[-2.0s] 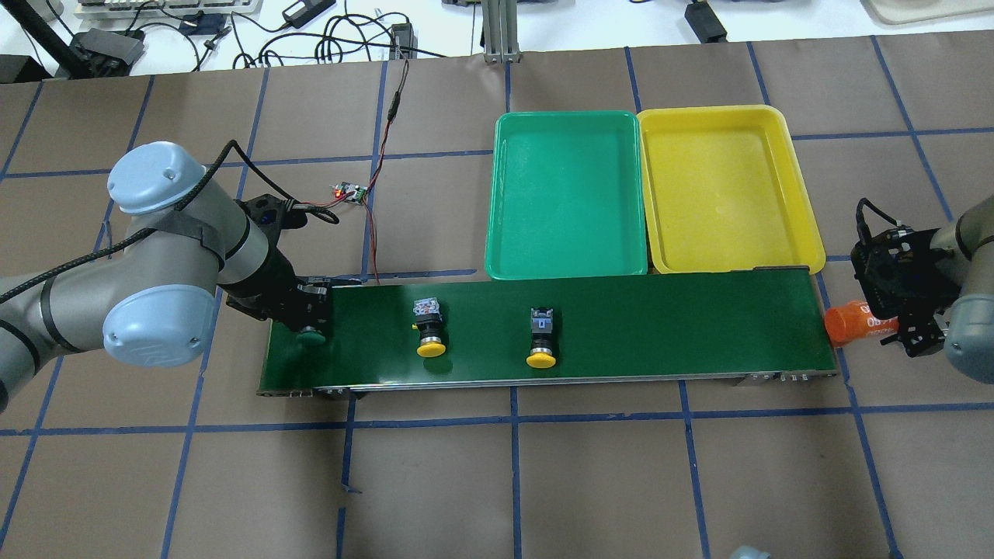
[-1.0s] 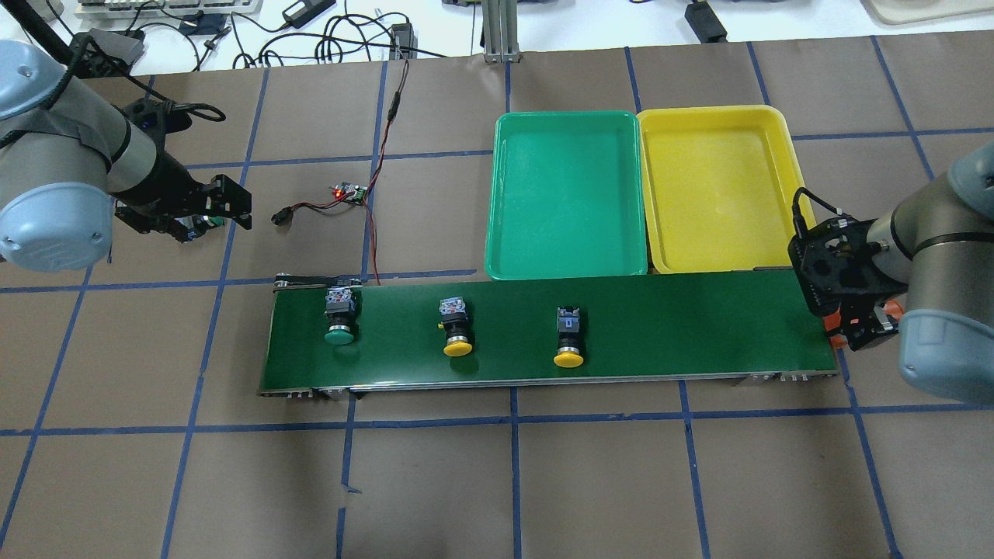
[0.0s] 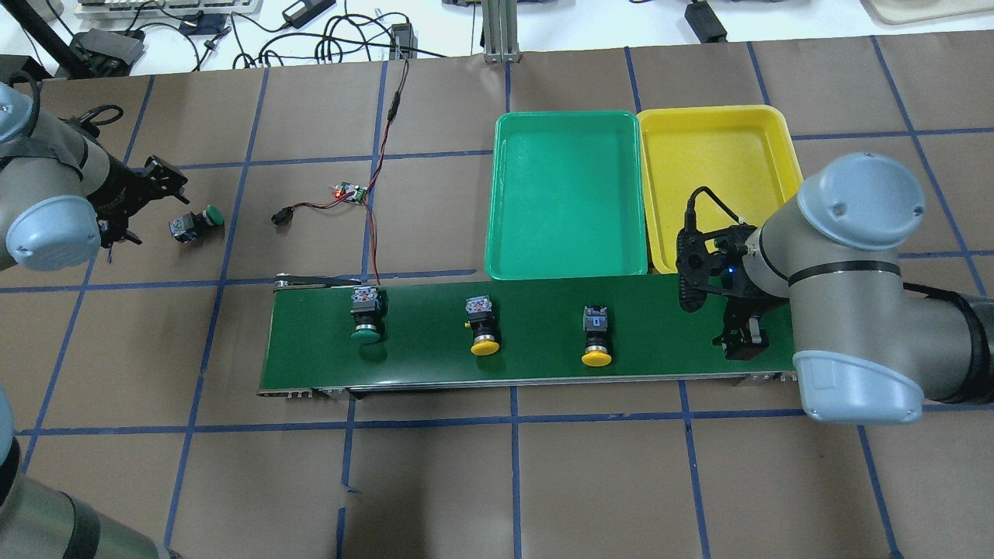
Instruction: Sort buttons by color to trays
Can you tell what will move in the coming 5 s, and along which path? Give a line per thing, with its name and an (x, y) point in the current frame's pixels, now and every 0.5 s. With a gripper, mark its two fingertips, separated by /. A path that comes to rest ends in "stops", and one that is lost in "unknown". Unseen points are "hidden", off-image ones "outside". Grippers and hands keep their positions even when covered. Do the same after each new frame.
yellow push button: (596, 335) (609, 335) (623, 335) (637, 334) (651, 334) (664, 334) (677, 334) (690, 333) (700, 311) (704, 280) (701, 255)
yellow push button: (481, 326) (495, 326) (508, 325) (521, 324) (534, 323) (548, 323) (560, 323) (573, 322) (585, 321) (597, 321) (610, 321)
green push button: (365, 315) (377, 314) (390, 314) (403, 314) (416, 314) (430, 312) (442, 312) (454, 312) (465, 311) (477, 310) (490, 310)
green push button: (196, 224) (196, 224) (196, 224) (196, 224) (196, 224) (192, 226) (200, 220) (224, 250) (259, 287) (287, 308) (301, 315)
robot's left gripper: (139, 238)/(182, 201) (147, 236)/(174, 192) (168, 237)/(185, 192) (184, 241)/(195, 197) (193, 249)/(204, 210) (196, 235)/(201, 219) (200, 229)/(211, 214) (223, 263)/(241, 250) (265, 289)/(284, 279) (281, 322)/(301, 313) (275, 321)/(303, 312)
robot's right gripper: (718, 339)/(713, 276) (698, 333)/(726, 279) (685, 330)/(744, 307) (681, 328)/(746, 325) (678, 325)/(744, 323) (671, 326)/(735, 323) (665, 325)/(727, 322) (668, 329)/(722, 325) (685, 320)/(706, 318) (701, 248)/(722, 246) (711, 194)/(731, 191)

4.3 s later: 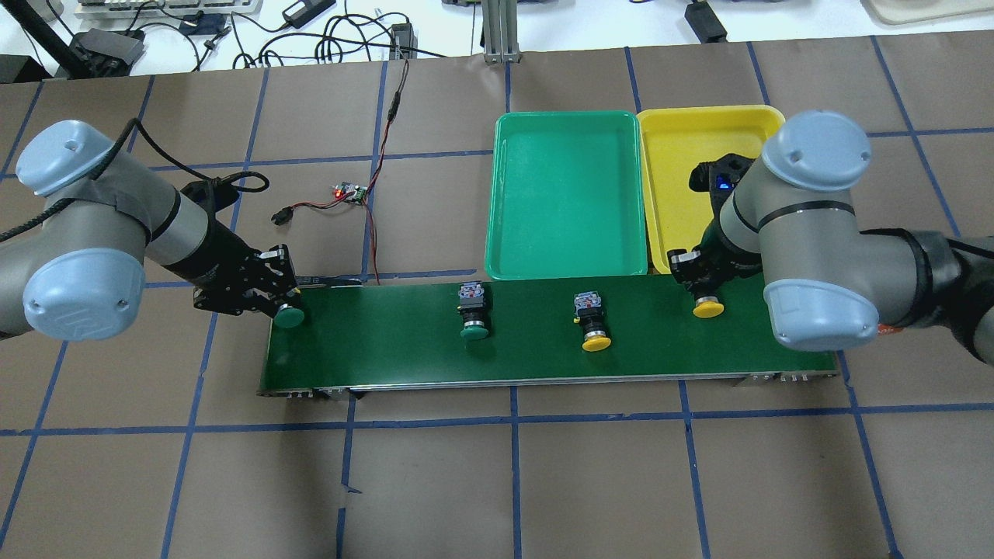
yellow push button: (705, 290) (702, 265) (700, 240) (697, 219) (697, 219) hidden hidden hidden hidden hidden (697, 219)
yellow push button: (592, 321) (604, 321) (617, 320) (629, 320) (640, 318) (652, 318) (665, 318) (674, 306) (697, 231) (722, 223) (746, 214)
green push button: (472, 311) (485, 310) (497, 309) (509, 309) (520, 309) (531, 309) (544, 309) (554, 307) (565, 307) (577, 307) (588, 306)
green push button: (281, 304) (295, 312) (308, 320) (321, 326) (331, 326) (343, 326) (354, 325) (366, 325) (376, 325) (387, 324) (399, 323)
robot's left gripper: (279, 311)/(297, 302) (281, 323)/(300, 316) (257, 317)/(306, 302) (200, 259)/(262, 244) (119, 203)/(195, 188) (175, 191)/(252, 183) (185, 197)/(265, 193) (170, 208)/(252, 205) (172, 216)/(253, 211) (185, 228)/(265, 224) (196, 233)/(277, 230)
robot's right gripper: (689, 286)/(711, 285) (712, 206)/(733, 204) (705, 195)/(730, 192) (694, 203)/(751, 195) (690, 244)/(752, 239) (642, 287)/(704, 287) (632, 309)/(688, 309) (649, 305)/(676, 305) (676, 226)/(702, 226) (735, 186)/(760, 185) (739, 193)/(782, 187)

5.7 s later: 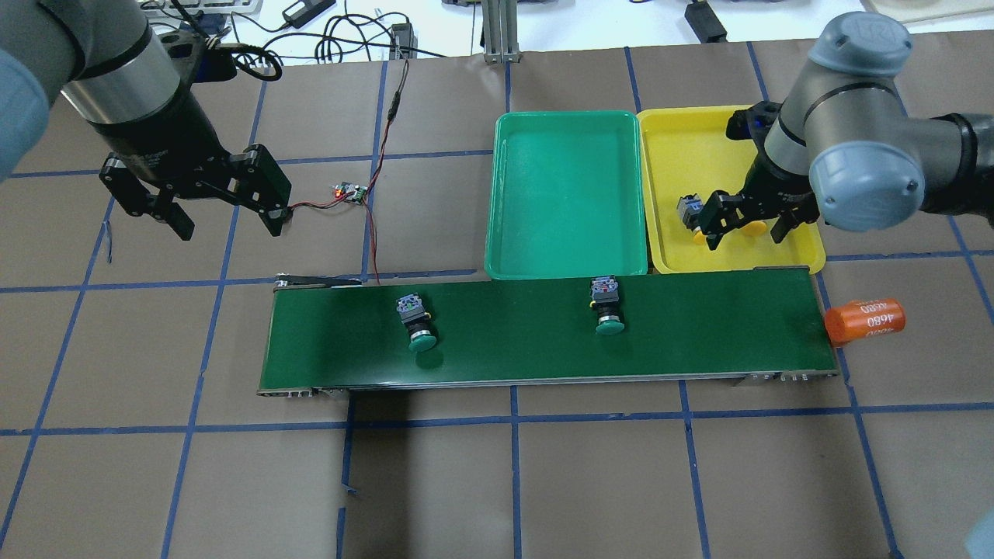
green push button: (607, 306) (619, 306) (631, 304) (643, 304) (657, 304) (656, 276) (634, 242) (609, 207) stops
green push button: (416, 323) (428, 322) (441, 321) (454, 321) (464, 320) (477, 320) (488, 320) (500, 320) (511, 318) (524, 318) (536, 318)
robot's right gripper: (713, 242)/(772, 237) (699, 301)/(759, 296) (666, 287)/(728, 281) (632, 295)/(693, 290) (633, 307)/(674, 302) (637, 285)/(665, 282) (621, 188)/(647, 185) (600, 172)/(635, 167) (606, 174)/(663, 165) (655, 212)/(716, 202) (665, 297)/(727, 289)

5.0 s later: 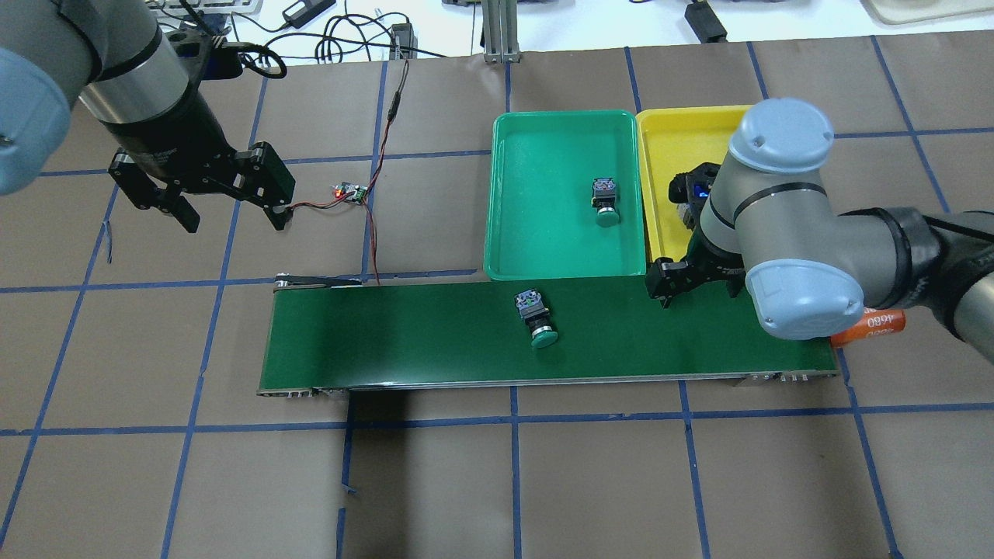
green push button: (536, 318) (549, 317) (562, 317) (575, 317) (588, 315) (602, 315) (616, 314) (630, 314) (643, 314) (649, 307) (654, 298)
robot's right gripper: (665, 297)/(727, 289) (662, 308)/(723, 300) (660, 294)/(721, 286) (662, 294)/(723, 286) (667, 280)/(732, 272) (667, 287)/(732, 279) (663, 291)/(728, 285) (631, 305)/(696, 299) (624, 311)/(687, 305) (621, 313)/(679, 308) (634, 303)/(664, 301)

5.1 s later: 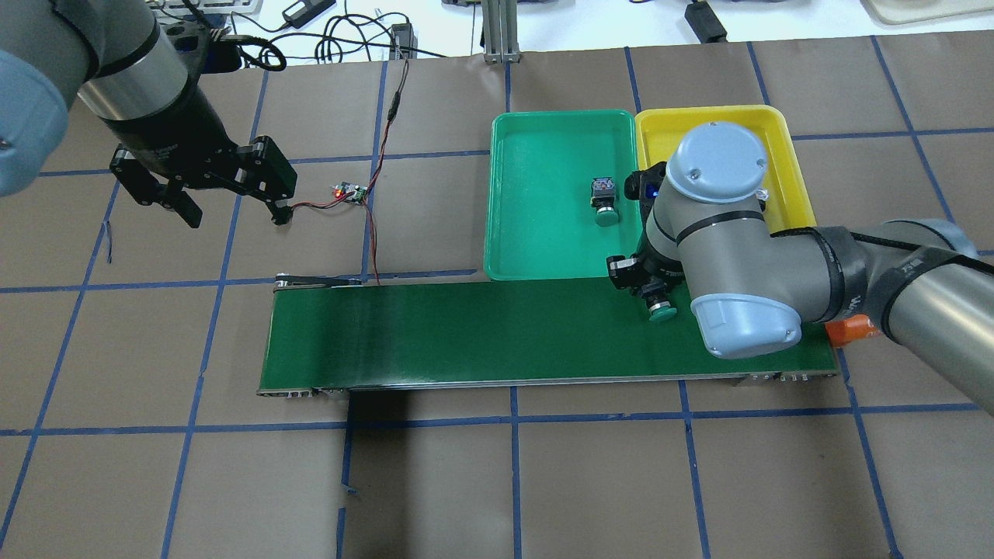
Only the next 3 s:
green push button: (655, 295) (631, 209) (594, 185) (562, 213) stops
robot's right gripper: (634, 290)/(663, 287) (612, 200)/(642, 197) (580, 170)/(608, 167) (573, 154)/(631, 147) (608, 128)/(681, 120) (651, 138)/(735, 133) (657, 161)/(739, 157)

